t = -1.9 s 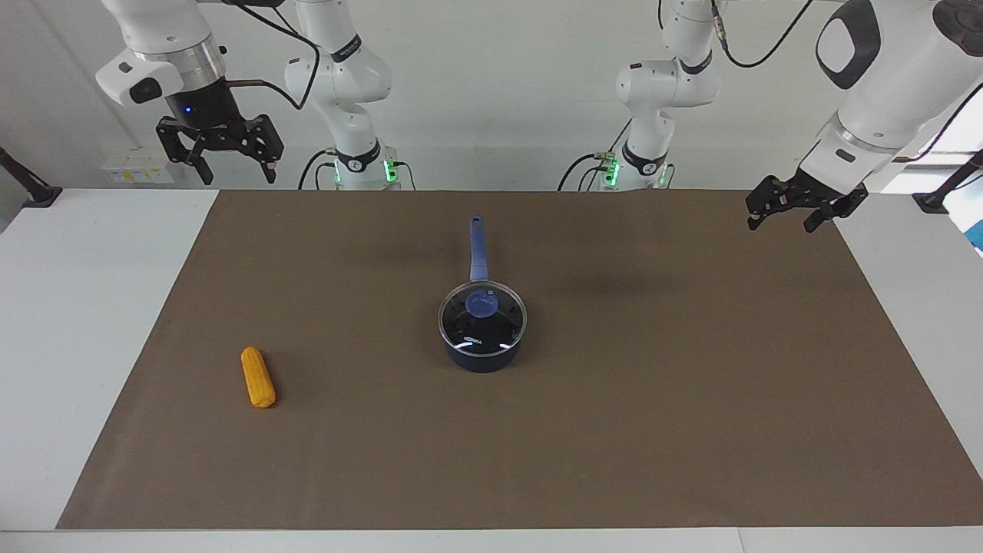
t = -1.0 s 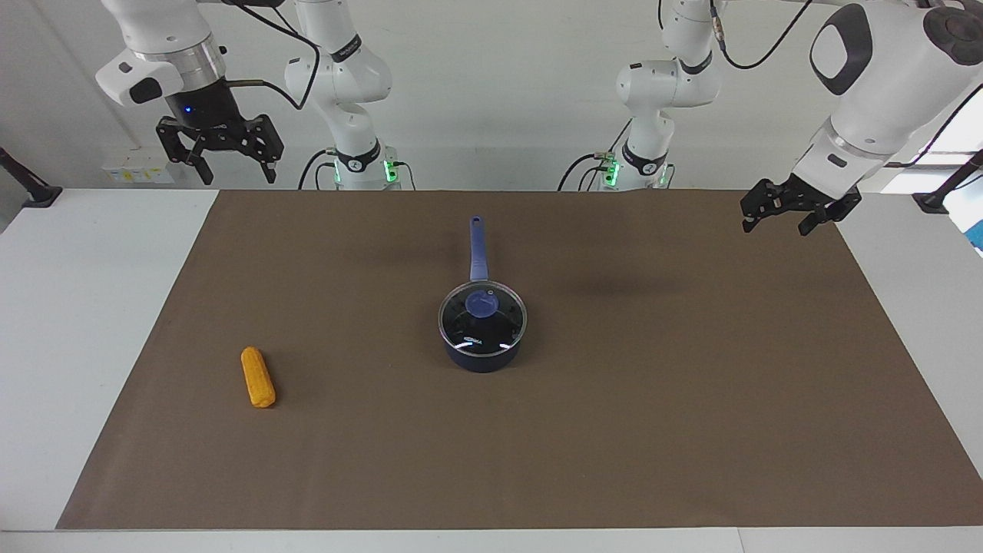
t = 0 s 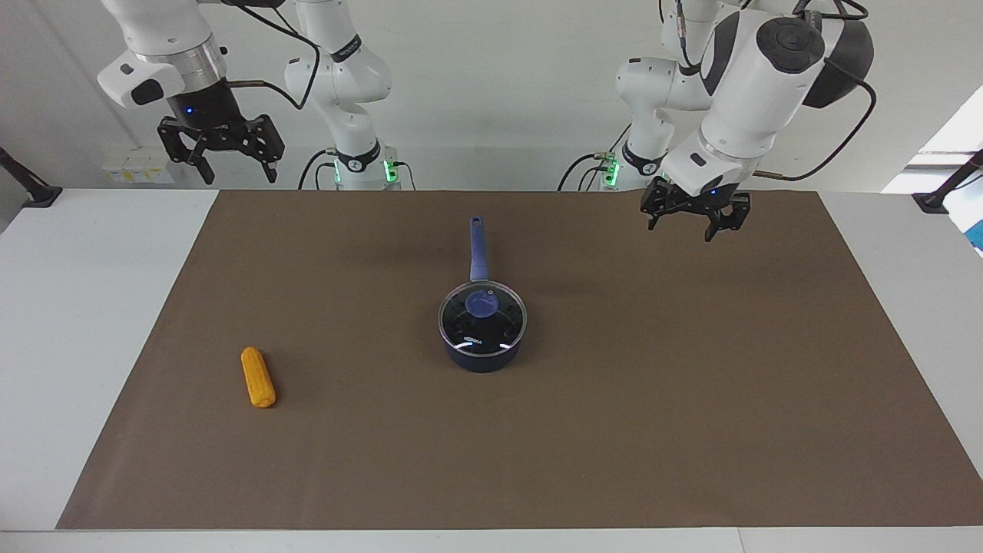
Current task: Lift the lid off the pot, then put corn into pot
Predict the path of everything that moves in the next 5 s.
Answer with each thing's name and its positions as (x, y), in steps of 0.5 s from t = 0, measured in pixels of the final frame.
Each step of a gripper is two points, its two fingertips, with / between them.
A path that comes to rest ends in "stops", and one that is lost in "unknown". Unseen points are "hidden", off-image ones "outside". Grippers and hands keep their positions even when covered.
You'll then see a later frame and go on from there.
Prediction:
glass lid with blue knob: (482, 318) (482, 318) (482, 318) (482, 318) (482, 318) (482, 318) (482, 318) (482, 318) (486, 317) (502, 315) (574, 333)
yellow corn cob: (258, 376) (258, 376) (258, 376) (258, 376) (258, 376) (258, 376) (258, 376) (258, 376) (259, 377) (264, 379) (255, 356)
robot's left gripper: (654, 227)/(706, 237) (608, 239)/(658, 250) (543, 265)/(590, 270) (502, 285)/(547, 284) (479, 298)/(525, 295) (462, 309)/(507, 306) (456, 305)/(501, 303) (462, 310)/(501, 308) (466, 311)/(497, 309) (487, 304)/(520, 301) (555, 318)/(590, 319)
robot's right gripper: (212, 180)/(271, 179) (212, 179)/(270, 178) (211, 178)/(270, 177) (217, 187)/(275, 185) (227, 266)/(284, 259) (227, 345)/(279, 326) (236, 386)/(278, 357) (243, 394)/(284, 365) (248, 395)/(282, 370) (257, 389)/(273, 378) (249, 363)/(267, 354)

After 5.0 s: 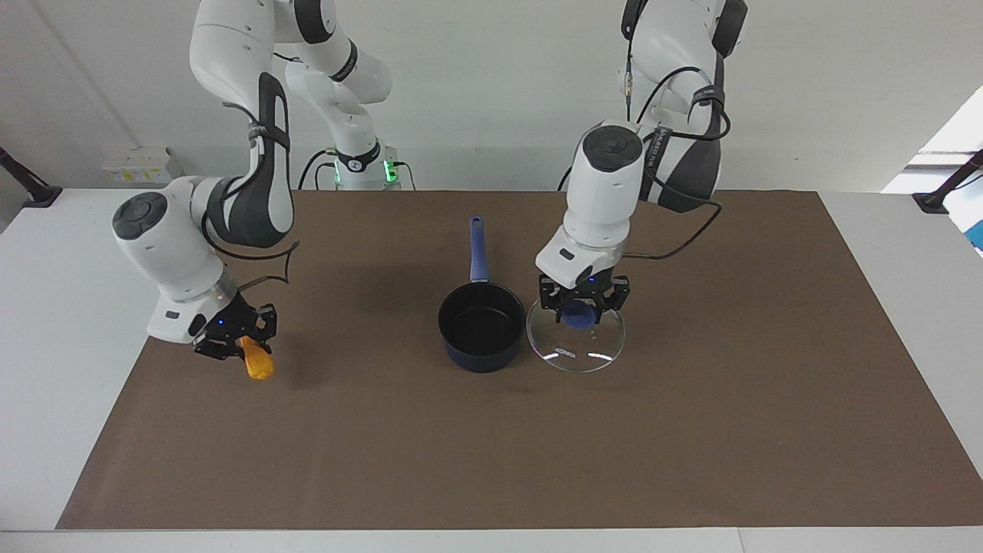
glass lid with blue knob: (576, 333) (642, 343) (691, 346) (719, 330) (720, 320) stops
yellow corn cob: (255, 355) (282, 308) (351, 288) (425, 289) (464, 305) (482, 320) (478, 323) (478, 331) stops
robot's left gripper: (558, 319)/(592, 320) (628, 329)/(663, 334) (677, 337)/(712, 342) (710, 321)/(743, 327) (706, 306)/(735, 311) (708, 310)/(738, 315) (710, 313)/(753, 319) (722, 308)/(767, 311) (750, 266)/(801, 267) (751, 221)/(802, 222) (753, 215)/(805, 216)
robot's right gripper: (249, 361)/(267, 352) (265, 304)/(285, 299) (339, 289)/(358, 287) (424, 288)/(443, 286) (461, 305)/(479, 302) (474, 321)/(490, 318) (469, 324)/(486, 321) (472, 332)/(489, 330) (458, 332)/(500, 325) (380, 307)/(429, 303) (292, 252)/(346, 250)

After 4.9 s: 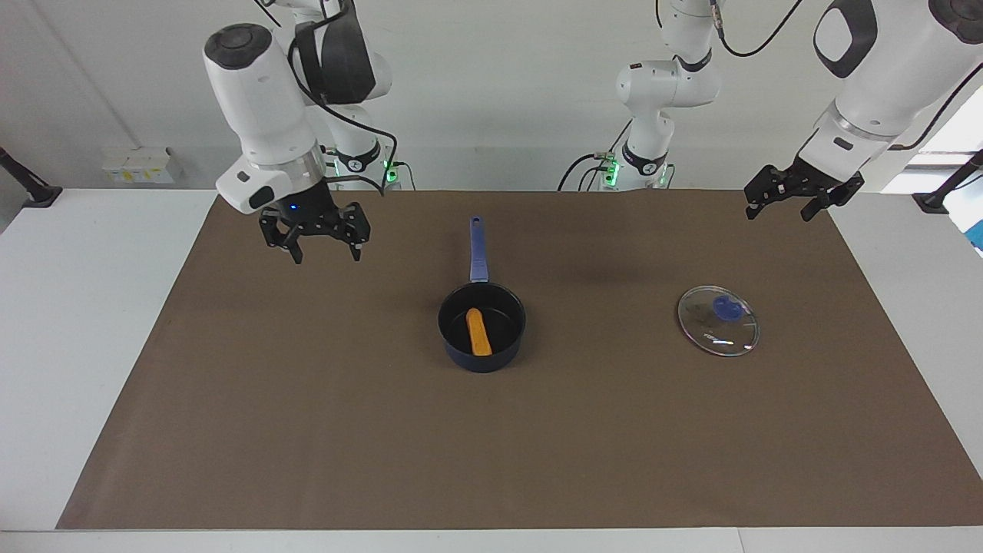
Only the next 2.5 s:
robot's right gripper: (300, 259)/(354, 256) (241, 203)/(297, 201) (234, 188)/(291, 187) (220, 187)/(279, 186) stops

